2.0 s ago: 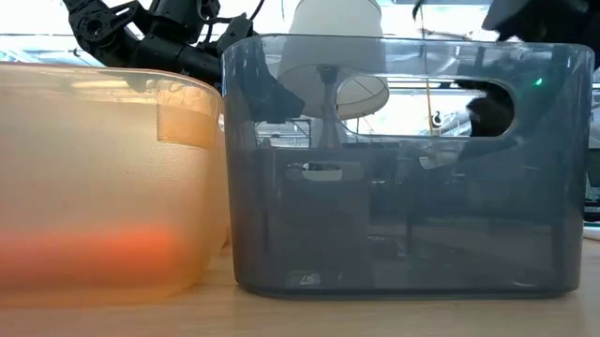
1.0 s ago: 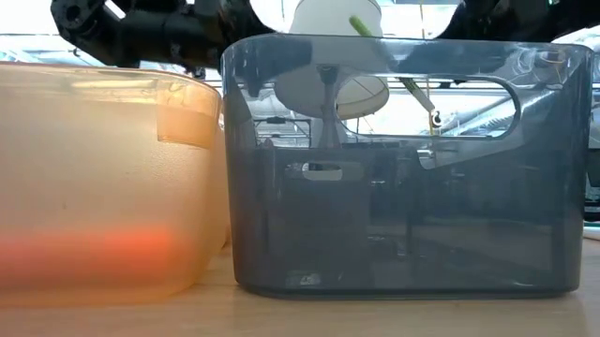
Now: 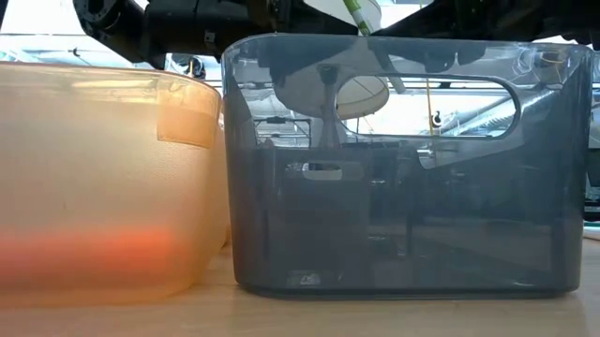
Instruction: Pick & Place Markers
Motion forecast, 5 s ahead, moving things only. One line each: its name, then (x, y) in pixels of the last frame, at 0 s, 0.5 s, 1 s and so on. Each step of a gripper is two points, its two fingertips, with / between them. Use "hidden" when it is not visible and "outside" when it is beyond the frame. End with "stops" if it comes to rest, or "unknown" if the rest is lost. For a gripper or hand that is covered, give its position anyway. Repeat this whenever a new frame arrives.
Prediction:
light green marker: (372, 37) (374, 34) (375, 32) (378, 28) (380, 26) (381, 25) (333, 30) (293, 98) (284, 152) hidden hidden
robot's left gripper: (353, 40)/(355, 31) (357, 12)/outside outside outside outside outside (355, 17)/(357, 14) (293, 101)/(295, 101) (295, 128)/(299, 121) (293, 127)/(304, 116) (297, 122)/(306, 111)
robot's right gripper: (369, 40)/(369, 41) (371, 32)/(371, 34) (371, 34)/(371, 35) (371, 32)/(371, 33) (372, 19)/(372, 20) (373, 20)/(372, 21) (373, 28)/(372, 34) (376, 29)/(374, 42) (377, 34)/(375, 46) (380, 46)/(380, 57) (437, 147)/(446, 145)

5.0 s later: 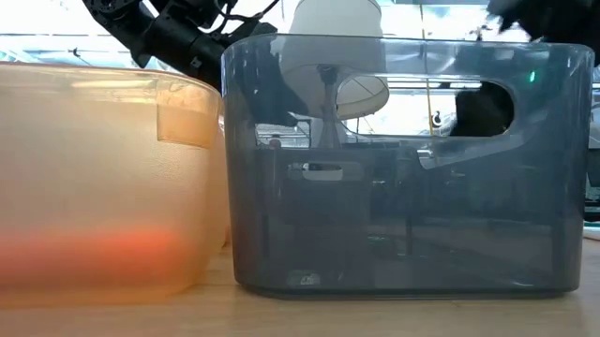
dark-capped marker: hidden hidden hidden hidden hidden hidden hidden (427, 96) (411, 70) (390, 41) (381, 22)
robot's left gripper: (297, 122)/(306, 111) (298, 120)/(307, 109) (298, 120)/(307, 109) (297, 121)/(307, 109) (298, 120)/(307, 109) (298, 120)/(307, 109) (298, 120)/(307, 109) (301, 115)/(310, 103) (345, 54)/(350, 37) (361, 30)/outside (367, 11)/outside
robot's right gripper: (437, 147)/(446, 145) (467, 212)/(478, 209) (467, 222)/(477, 219) (470, 195)/(482, 191) (495, 227)/(506, 223) (509, 245)/(514, 243) (462, 215)/(462, 215) (424, 106)/(424, 108) (424, 56)/(423, 58) (390, 22)/(390, 24) (372, 17)/(372, 19)

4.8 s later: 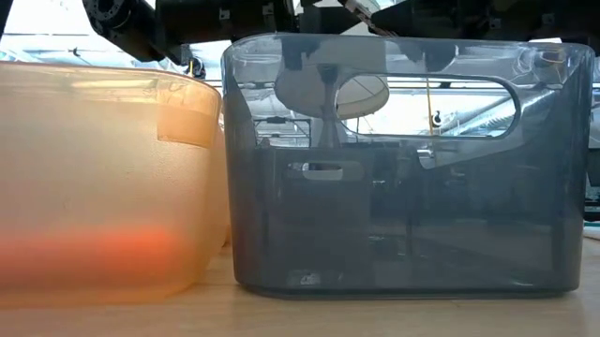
dark-capped marker: (377, 23) (387, 20) (387, 17) (299, 82) hidden hidden hidden hidden hidden hidden hidden
robot's left gripper: (366, 9)/outside (369, 2)/outside outside (302, 79)/(304, 78) (294, 162)/(297, 160) (296, 164)/(308, 155) (298, 154)/(309, 145) (304, 74)/(312, 60) (310, 26)/(315, 7) (308, 35)/(313, 18) (308, 36)/(313, 18)
robot's right gripper: (371, 21)/(371, 23) (375, 7)/(375, 9) (375, 12)/(374, 19) (385, 34)/(385, 45) (413, 38)/(411, 51) (416, 38)/(414, 51) (416, 40)/(414, 53) (418, 44)/(415, 56) (458, 159)/(459, 163) (531, 217)/(532, 217) (534, 237)/(535, 233)

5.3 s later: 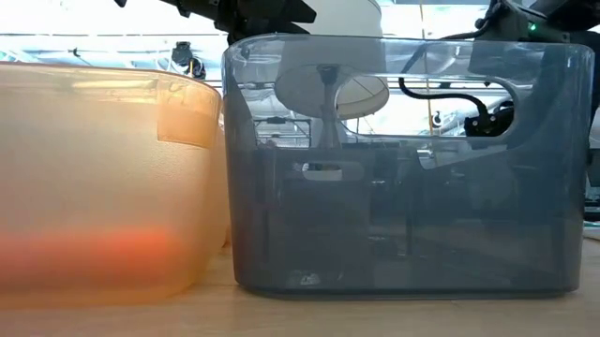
green marker: hidden hidden hidden (406, 81) (390, 28) (385, 29) (342, 33) (277, 112) hidden (286, 139) hidden
robot's left gripper: (308, 36)/(313, 18) (308, 36)/(313, 18) (308, 38)/(313, 20) (323, 43)/(330, 26) (363, 11)/outside (398, 10)/outside (351, 29)/(352, 26) (293, 105)/(294, 104) (303, 164)/(305, 163) (295, 137)/(298, 137) (304, 133)/(309, 132)
robot's right gripper: (538, 241)/(539, 237) (546, 242)/(546, 241) (472, 182)/(473, 182) (403, 71)/(403, 72) (386, 32)/(386, 33) (379, 40)/(379, 41) (381, 41)/(381, 44) stops

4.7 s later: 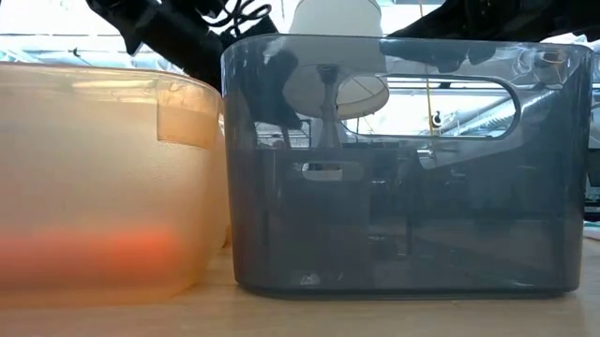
robot's left gripper: (297, 126)/(299, 126) (307, 131)/(313, 128) (283, 154)/(291, 145) (229, 155)/(234, 151) (237, 162)/(243, 161) (264, 143)/(273, 139) (302, 36)/(293, 8) (283, 36)/(276, 9) (281, 43)/(274, 17) stops
robot's right gripper: (382, 43)/(381, 46) (382, 43)/(381, 46) (384, 40)/(383, 44) (385, 44)/(384, 48) (385, 45)/(384, 48) (391, 47)/(389, 50) (494, 115)/(495, 116) outside outside outside outside

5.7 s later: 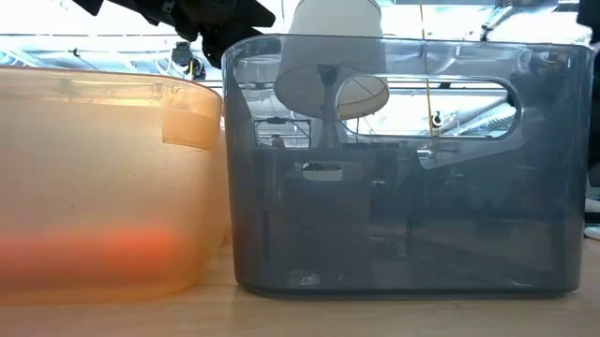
pink-capped marker: (577, 199) (487, 112) (410, 58) (386, 139) (361, 221) (352, 238) stops
robot's right gripper: (545, 192)/(545, 191) (417, 91)/(417, 93) (399, 12)/(396, 17) (360, 63)/(352, 71) (392, 46)/(370, 69) (546, 144)/(535, 146) outside outside outside outside (533, 167)/(532, 168)

